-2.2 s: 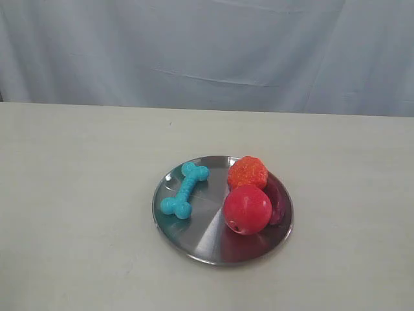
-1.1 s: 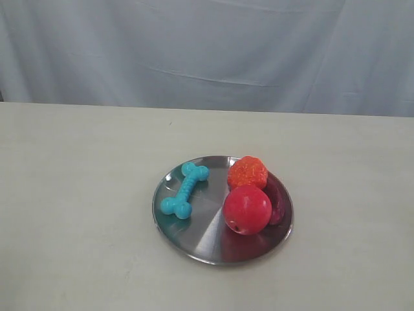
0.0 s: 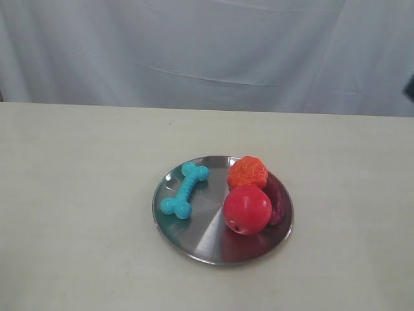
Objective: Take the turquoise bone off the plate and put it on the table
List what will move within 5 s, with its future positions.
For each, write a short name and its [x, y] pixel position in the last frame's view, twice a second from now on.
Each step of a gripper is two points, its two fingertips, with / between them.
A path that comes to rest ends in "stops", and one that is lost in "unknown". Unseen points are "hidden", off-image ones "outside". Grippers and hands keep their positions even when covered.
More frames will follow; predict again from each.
turquoise toy bone: [185, 190] [185, 190] [185, 190] [185, 190] [185, 190] [185, 189] [184, 187] [223, 151] [276, 102] [308, 122] [327, 188]
red toy apple: [247, 209] [247, 209] [247, 209] [247, 209] [247, 209] [247, 206] [245, 199] [242, 198] stops
bumpy orange toy fruit: [247, 174] [247, 174] [247, 174] [247, 174] [247, 174] [245, 172] [241, 168] stops
purple toy sweet potato: [273, 202] [273, 202] [273, 202] [273, 202] [273, 202] [272, 199] [268, 193] stops
robot's right gripper: outside [202, 104]/[202, 104] [169, 157]/[201, 152] [171, 184]/[200, 181] [177, 184]/[195, 183] [176, 185]/[196, 183] [177, 182]/[192, 181] [175, 141]/[188, 140] [249, 88]/[264, 85] [324, 94]/[339, 92] [320, 178]/[332, 177]

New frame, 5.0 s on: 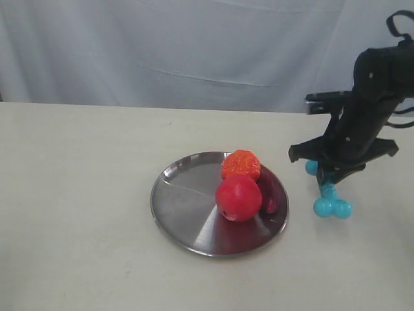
turquoise toy bone: [327, 188] [320, 224] stops
robot's right gripper: [320, 178]/[332, 177] [315, 218]/[327, 218] [316, 219]/[328, 219] [305, 197]/[348, 197] [395, 92]/[401, 92] outside outside outside outside outside outside

